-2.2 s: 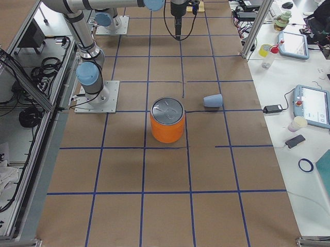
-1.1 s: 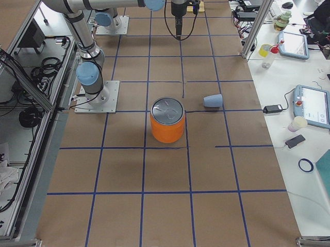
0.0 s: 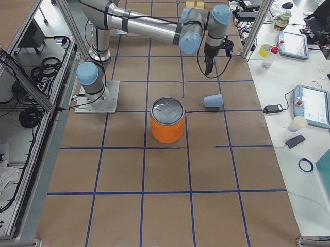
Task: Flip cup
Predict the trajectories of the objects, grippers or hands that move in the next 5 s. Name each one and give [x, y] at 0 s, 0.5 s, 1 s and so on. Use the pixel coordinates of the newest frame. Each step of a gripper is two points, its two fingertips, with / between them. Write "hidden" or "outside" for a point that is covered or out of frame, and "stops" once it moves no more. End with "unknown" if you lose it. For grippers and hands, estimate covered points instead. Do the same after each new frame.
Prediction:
light blue cup: [213, 101] [213, 101] [213, 101] [213, 101] [211, 81] [205, 65] [198, 50] [193, 46] [190, 46] stops
left gripper: [207, 75]/[209, 69] [210, 86]/[211, 79] [213, 96]/[213, 89] [216, 107]/[215, 99] [217, 86]/[213, 79] [212, 68]/[205, 63] [205, 51]/[196, 48] [200, 45]/[189, 43] [196, 45]/[185, 44] [194, 44]/[181, 44] [193, 42]/[179, 41]

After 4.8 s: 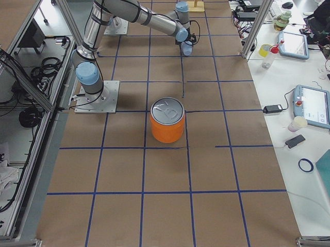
light blue cup: [187, 47] [188, 47] [188, 46] [188, 46] [188, 46] [188, 46] [188, 46] [188, 46] [189, 45] [192, 42] [194, 39]
left gripper: [194, 43]/[180, 43] [191, 39]/[178, 37] [187, 35]/[176, 31] [184, 31]/[174, 24] [179, 34]/[175, 28] [177, 35]/[176, 29] stops
right gripper: outside outside outside outside outside outside outside [193, 40]/[189, 40] [194, 40]/[191, 39] [195, 38]/[193, 37] [197, 36]/[195, 34]

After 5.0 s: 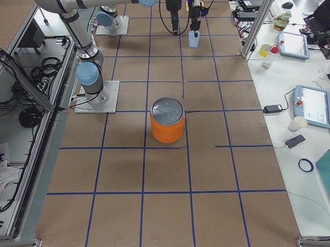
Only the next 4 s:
light blue cup: [194, 39] [197, 30] [201, 22] [205, 13] [203, 15] [201, 18] stops
right gripper: [196, 37]/[194, 35] [199, 29]/[198, 28] [202, 22]/[201, 20] [205, 15]/[204, 13] [203, 17]/[202, 15] [201, 20]/[201, 17] [200, 21]/[200, 18] [200, 22]/[200, 19] outside

